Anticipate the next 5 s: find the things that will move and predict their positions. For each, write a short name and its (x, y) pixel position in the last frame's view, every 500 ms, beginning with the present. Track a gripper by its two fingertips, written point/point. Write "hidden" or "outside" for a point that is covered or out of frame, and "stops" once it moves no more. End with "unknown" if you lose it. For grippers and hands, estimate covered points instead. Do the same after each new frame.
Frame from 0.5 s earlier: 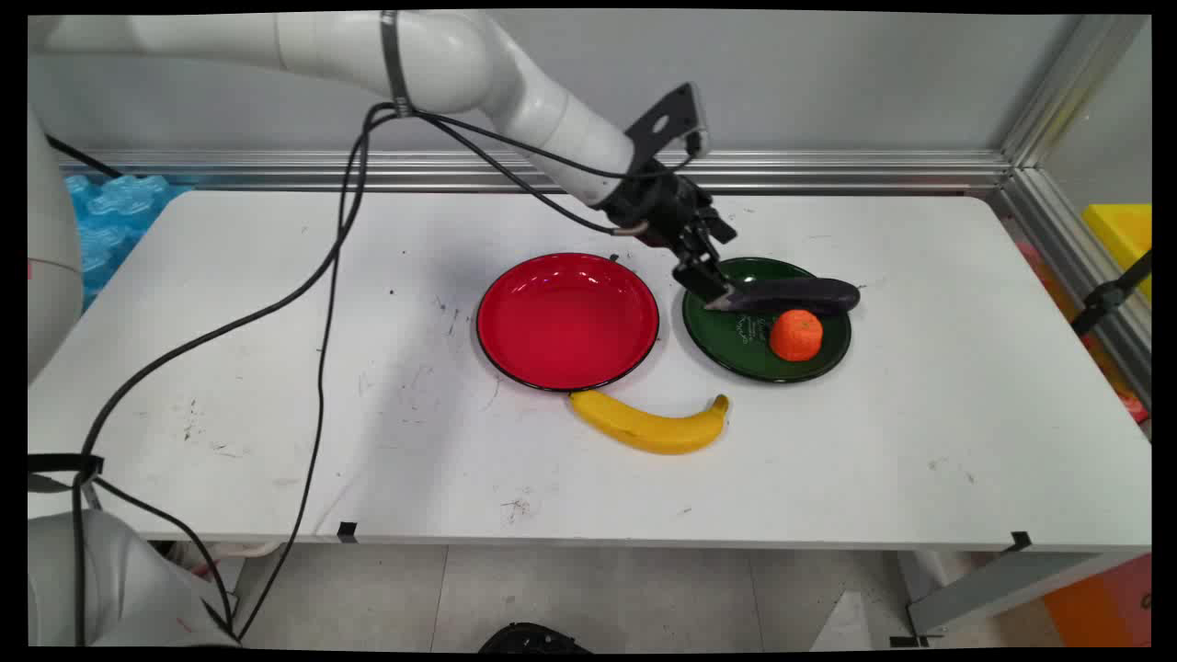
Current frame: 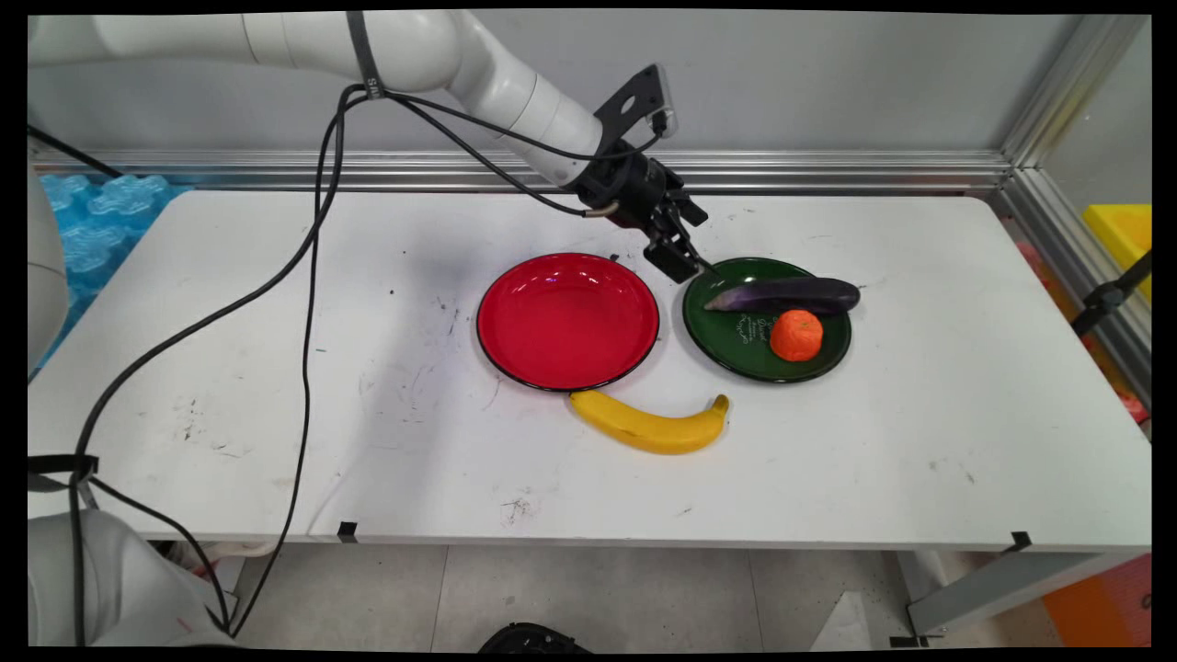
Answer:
purple eggplant: (787, 296) (787, 296) (787, 296) (787, 296) (787, 295) (790, 285) (773, 261) (705, 239) (628, 246) (581, 272) (577, 291)
robot gripper: (693, 274)/(704, 219) (718, 286)/(728, 229) (742, 298)/(751, 240) (756, 307)/(763, 255) (756, 307)/(763, 276) (757, 297)/(764, 270) (740, 272)/(749, 246) (673, 250)/(683, 226) (595, 255)/(608, 229) (551, 277)/(564, 253) (546, 294)/(561, 270)

